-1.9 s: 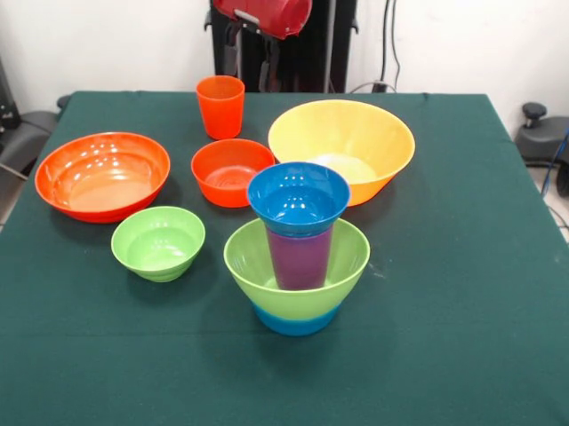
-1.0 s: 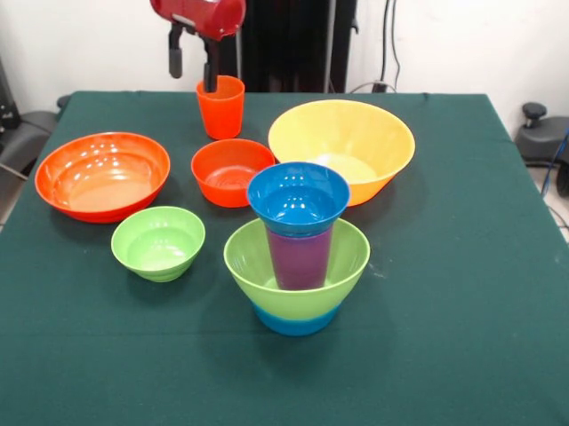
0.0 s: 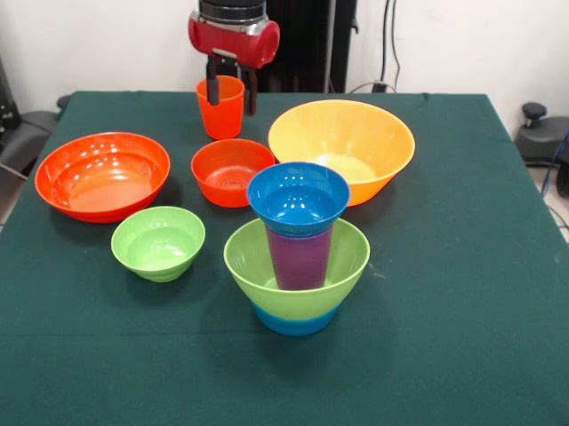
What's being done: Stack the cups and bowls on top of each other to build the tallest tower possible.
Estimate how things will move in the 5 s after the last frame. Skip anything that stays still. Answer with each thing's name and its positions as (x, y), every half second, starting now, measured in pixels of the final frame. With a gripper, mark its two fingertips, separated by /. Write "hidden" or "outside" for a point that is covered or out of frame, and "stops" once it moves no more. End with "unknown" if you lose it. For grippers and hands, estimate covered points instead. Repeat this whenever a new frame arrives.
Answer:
orange cup: (220, 106) (220, 106) (220, 106) (220, 106) (220, 106) (220, 106) (224, 106) (224, 97) (220, 94) (225, 75) (241, 51)
gripper: (250, 114)/(224, 107) (250, 116)/(224, 109) (256, 109)/(230, 102) (254, 100)/(228, 92) (259, 99)/(235, 91) (269, 107)/(245, 99) (270, 103)/(247, 95) (251, 97)/(251, 97) (245, 99)/(245, 99) (248, 79)/(248, 79) (270, 54)/(270, 54)

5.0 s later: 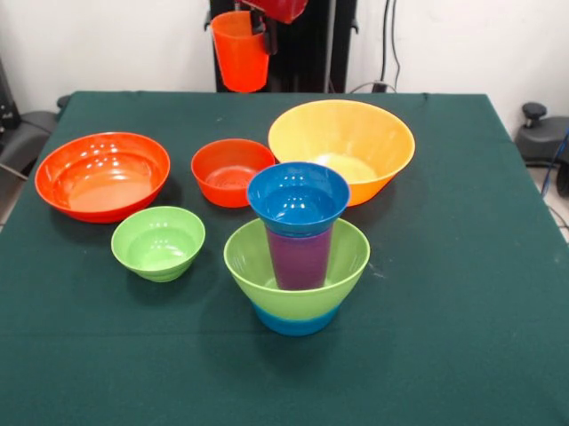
orange cup: (241, 51) (258, 98) (278, 114) (289, 118) (292, 119) (289, 137) (298, 153) (307, 154) (315, 157) (314, 162) (302, 166)
glossy blue bowl: (298, 198) (298, 198) (298, 198) (298, 198) (298, 198) (298, 198) (298, 198) (293, 192) (298, 187) (302, 187) (295, 187)
gripper: (268, 53)/(268, 53) (286, 83)/(286, 83) (313, 117)/(313, 117) (330, 113)/(330, 113) (330, 114)/(330, 114) (327, 126)/(327, 126) (334, 146)/(334, 146) (343, 146)/(343, 146) (351, 148)/(351, 148) (353, 153)/(353, 153) (340, 155)/(340, 155)

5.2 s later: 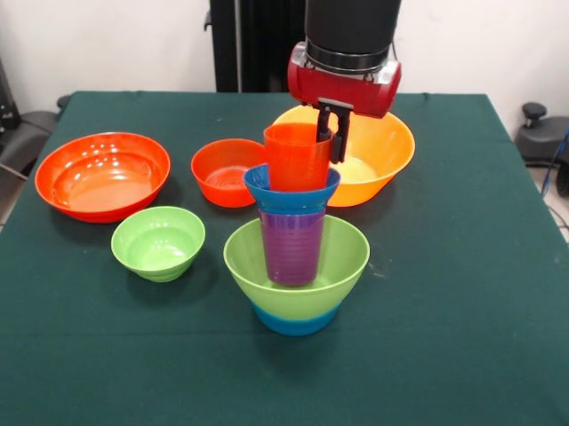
orange cup: (297, 168) (294, 169) (293, 169) (293, 169) (290, 171) (284, 171) (283, 170) (285, 171) (286, 175) (285, 182) (282, 186)
glossy blue bowl: (292, 187) (292, 187) (292, 187) (292, 187) (288, 188) (283, 188) (284, 188) (285, 188) (283, 189) (282, 194) (279, 199)
gripper: (335, 161)/(335, 161) (332, 163)/(332, 163) (331, 163)/(331, 163) (331, 163)/(331, 163) (326, 167)/(326, 167) (319, 168)/(319, 168) (317, 167)/(317, 167) (320, 167)/(320, 167) (321, 175)/(321, 175) (321, 181)/(321, 181) (319, 186)/(319, 186)

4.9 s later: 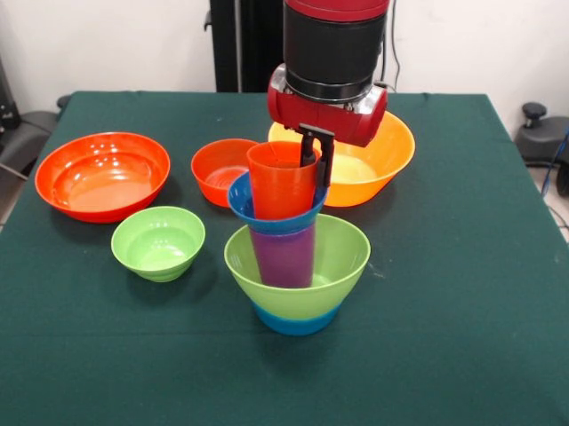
orange cup: (282, 185) (282, 186) (281, 186) (276, 185) (284, 174) (284, 174) (284, 174) (285, 174) (287, 173) (296, 172) (296, 177)
glossy blue bowl: (278, 199) (280, 199) (281, 199) (280, 198) (284, 188) (284, 188) (285, 188) (286, 188) (287, 188) (294, 187) (293, 191)
purple cup: (284, 253) (284, 253) (284, 253) (284, 252) (288, 246) stops
gripper: (319, 186)/(319, 186) (319, 187)/(319, 187) (320, 187)/(320, 187) (338, 192)/(302, 181) (338, 192)/(302, 181) (339, 192)/(302, 181) (340, 192)/(303, 181) (343, 192)/(306, 181) (345, 193)/(309, 182) (356, 194)/(319, 183) (350, 204)/(311, 193)

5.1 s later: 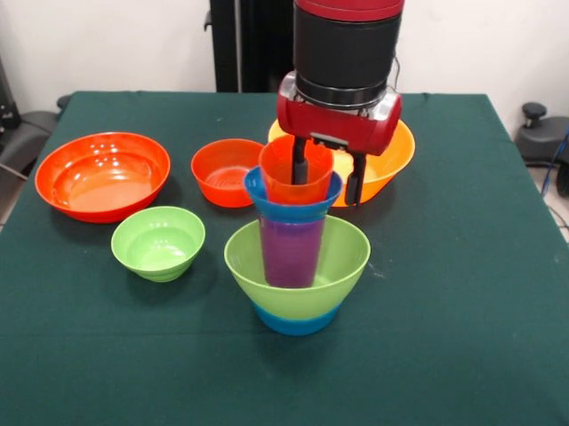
orange cup: (295, 178) (267, 188) (282, 188) (286, 188) (284, 186) (272, 175) stops
glossy blue bowl: (293, 192) (283, 201) (284, 201) (284, 201) (282, 199) (278, 189) stops
gripper: (348, 205)/(309, 194) (325, 216)/(286, 204) (333, 220)/(295, 208) (346, 222)/(307, 211) (350, 208)/(310, 197) (348, 167)/(305, 156) (346, 132)/(301, 120) (341, 129)/(296, 117) (341, 137)/(298, 127) (357, 141)/(317, 133) (361, 132)/(321, 125)

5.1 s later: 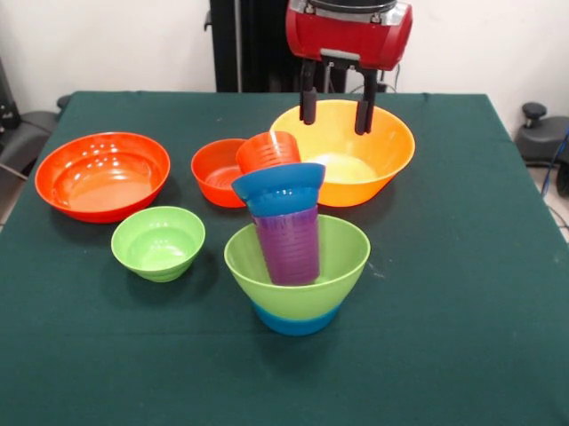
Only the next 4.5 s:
gripper: (358, 131)/(318, 123) (335, 133)/(294, 125) (330, 143)/(289, 135) (337, 152)/(296, 145) (336, 150)/(295, 144) (317, 136)/(279, 128) (304, 128)/(269, 120) (309, 132)/(275, 125) (321, 139)/(285, 135) (326, 142)/(289, 138)

